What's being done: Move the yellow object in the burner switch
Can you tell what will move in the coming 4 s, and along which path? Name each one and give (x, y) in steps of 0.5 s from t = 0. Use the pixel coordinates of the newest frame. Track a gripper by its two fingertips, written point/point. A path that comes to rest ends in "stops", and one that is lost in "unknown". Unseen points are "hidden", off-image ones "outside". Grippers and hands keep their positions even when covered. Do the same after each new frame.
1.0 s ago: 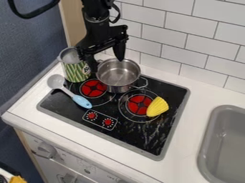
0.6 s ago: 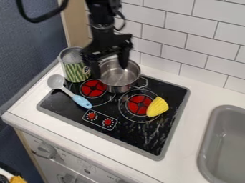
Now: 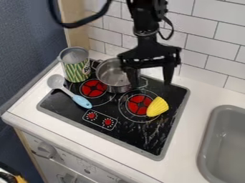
yellow toy corn: (157, 107) (157, 107) (158, 107) (157, 105) (136, 98) (109, 99) (95, 108) (95, 113) (100, 116)
black robot gripper: (135, 88)/(167, 85) (143, 103)/(173, 108) (146, 108)/(173, 116) (146, 110)/(167, 114) (126, 105)/(148, 105) (99, 107)/(121, 106) (85, 115)/(107, 115) (83, 120)/(107, 119) (83, 123)/(111, 122)

